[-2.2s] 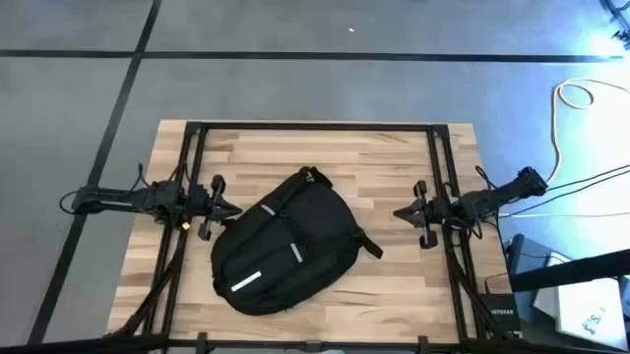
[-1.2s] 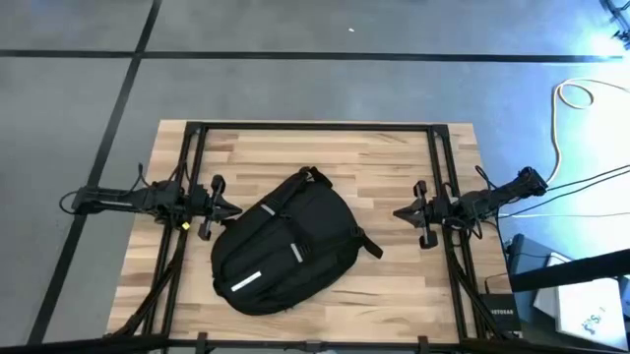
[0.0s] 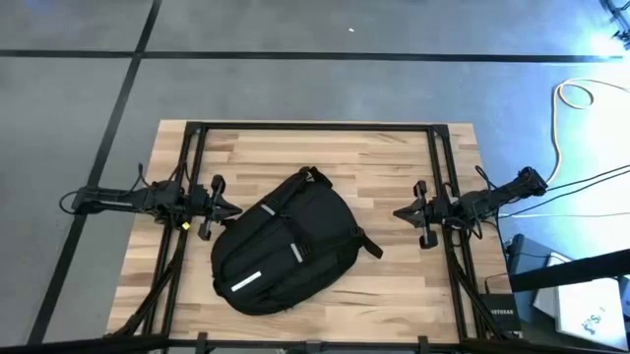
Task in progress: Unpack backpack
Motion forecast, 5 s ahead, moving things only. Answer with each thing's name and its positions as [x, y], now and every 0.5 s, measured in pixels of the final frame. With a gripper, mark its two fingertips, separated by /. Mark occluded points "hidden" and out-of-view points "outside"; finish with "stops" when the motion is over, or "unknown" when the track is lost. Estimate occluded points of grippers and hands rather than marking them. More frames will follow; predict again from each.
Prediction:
robot's left gripper: [243, 212]/[243, 212] [243, 212]/[243, 212] [243, 212]/[243, 212] [243, 212]/[243, 212] [243, 209]/[243, 209] [243, 203]/[243, 203] [248, 196]/[248, 198] [267, 187]/[268, 201] [312, 186]/[316, 205] [344, 206]/[347, 225] [307, 245]/[306, 265]
robot's right gripper: [393, 215]/[393, 215] [393, 215]/[393, 215] [393, 213]/[393, 213] [392, 211]/[392, 211] [392, 211]/[392, 211] [394, 206]/[394, 206] [395, 200]/[395, 200] [399, 186]/[399, 186] [398, 180]/[398, 180] [392, 186]/[392, 186] [384, 200]/[384, 200]

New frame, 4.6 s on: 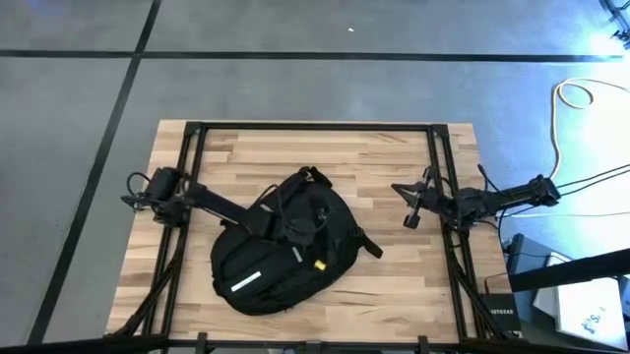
black backpack: [287, 242] [287, 242] [287, 242] [287, 242] [287, 242] [295, 237] [302, 233] [321, 224] [346, 211] [361, 205] [365, 193]
robot's left gripper: [347, 211]/[350, 231] [292, 252]/[290, 273] [235, 273]/[228, 293] [230, 273]/[217, 289] [234, 265]/[220, 278] [236, 264]/[224, 276] [234, 268]/[233, 269] [281, 252]/[281, 253] [325, 245]/[325, 246] [350, 237]/[351, 239] [358, 201]/[358, 203]
robot's right gripper: [391, 186]/[391, 186] [383, 200]/[383, 200] [378, 201]/[378, 201] [377, 200]/[377, 200] [378, 200]/[378, 200] [378, 200]/[378, 200] [377, 205]/[377, 205] [385, 236]/[385, 236] [373, 292]/[373, 292] [386, 295]/[386, 295] [402, 303]/[402, 303]

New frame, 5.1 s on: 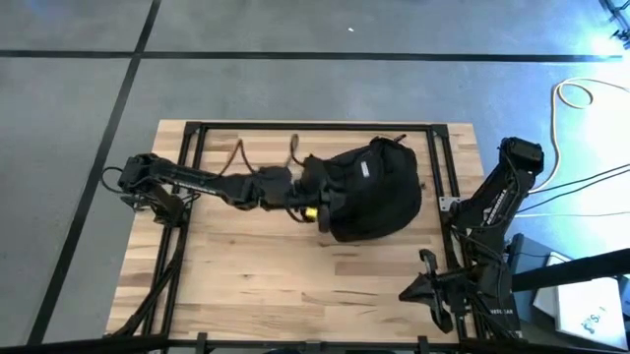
black backpack: [366, 190] [350, 164] [359, 144] [372, 125] [367, 127] [351, 134] [364, 137] [369, 140] [383, 145] [401, 149] [375, 147]
robot's left gripper: [357, 191]/[357, 193] [342, 122]/[342, 123] [358, 104]/[359, 104] [385, 90]/[386, 91] [380, 104]/[381, 106] [358, 101]/[359, 102] [362, 96]/[362, 97] [369, 108]/[369, 109] [379, 130]/[380, 131] [386, 146]/[387, 148] [368, 155]/[369, 156]
robot's right gripper: [400, 301]/[400, 300] [395, 288]/[394, 285] [389, 288]/[389, 286] [389, 289]/[389, 286] [389, 288]/[389, 286] [388, 284]/[387, 281] [355, 248]/[355, 248] [345, 200]/[345, 200] [354, 194]/[354, 194] [385, 180]/[385, 180] [385, 183]/[385, 183]

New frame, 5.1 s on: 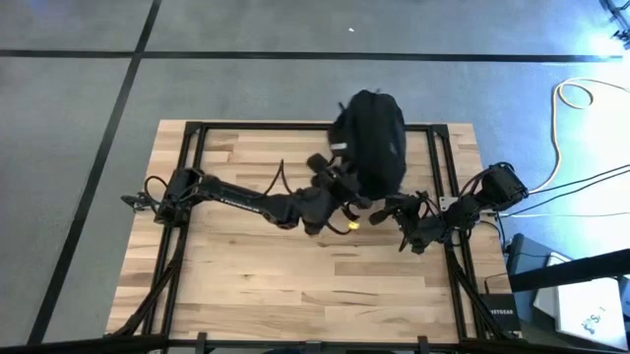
black backpack: [368, 147] [353, 167] [351, 174] [349, 182] [349, 187] [353, 190] stops
robot's left gripper: [355, 155]/[357, 156] [325, 188]/[327, 190] [301, 211]/[303, 212] [299, 214]/[305, 220] [298, 220]/[304, 227] [308, 228]/[313, 236] [314, 237]/[317, 246] [309, 233]/[312, 242] [300, 229]/[306, 246] [310, 234]/[312, 257] [327, 236]/[332, 260]
robot's right gripper: [384, 184]/[384, 184] [371, 208]/[371, 208] [384, 244]/[386, 241] [360, 254]/[365, 240] [351, 251]/[355, 237] [350, 255]/[353, 241] [350, 260]/[352, 245] [350, 262]/[351, 247] [350, 264]/[351, 249] [359, 254]/[362, 239] [376, 260]/[378, 244]

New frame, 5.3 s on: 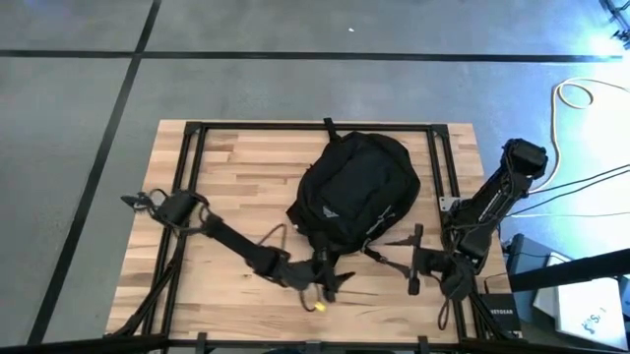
robot's left gripper: [352, 247]/[356, 270] [366, 240]/[368, 258] [365, 240]/[366, 248] [365, 243]/[365, 243] [362, 235]/[362, 236] [362, 236]/[362, 236] [361, 236]/[361, 236] [361, 238]/[361, 238] [359, 241]/[359, 241] [354, 239]/[354, 239] [340, 236]/[340, 236]
robot's right gripper: [383, 260]/[385, 245] [383, 258]/[385, 244] [383, 257]/[385, 242] [383, 257]/[385, 242] [382, 250]/[385, 236] [372, 241]/[375, 228] [369, 237]/[371, 225] [370, 234]/[371, 228] [371, 231]/[371, 231] stops

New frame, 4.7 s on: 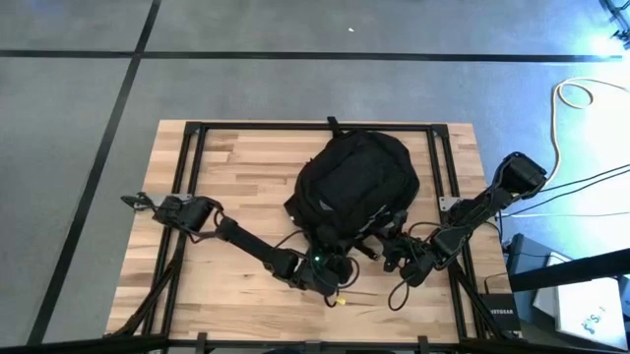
robot's left gripper: [354, 239]/[354, 239] [333, 236]/[333, 236] [337, 237]/[337, 237] [338, 237]/[338, 238] [340, 238]/[340, 238] [342, 238]/[343, 238] [343, 237]/[343, 238] [343, 238]/[343, 238] [337, 242]/[337, 242] [323, 235]/[323, 235] [312, 230]/[313, 230]
robot's right gripper: [371, 230]/[371, 230] [372, 229]/[372, 229] [361, 248]/[361, 236] [351, 243]/[351, 236] [350, 246]/[349, 242] [350, 258]/[349, 245] [348, 251]/[347, 240] [351, 249]/[350, 243] [357, 245]/[357, 245] [367, 242]/[367, 242] [386, 236]/[386, 236]

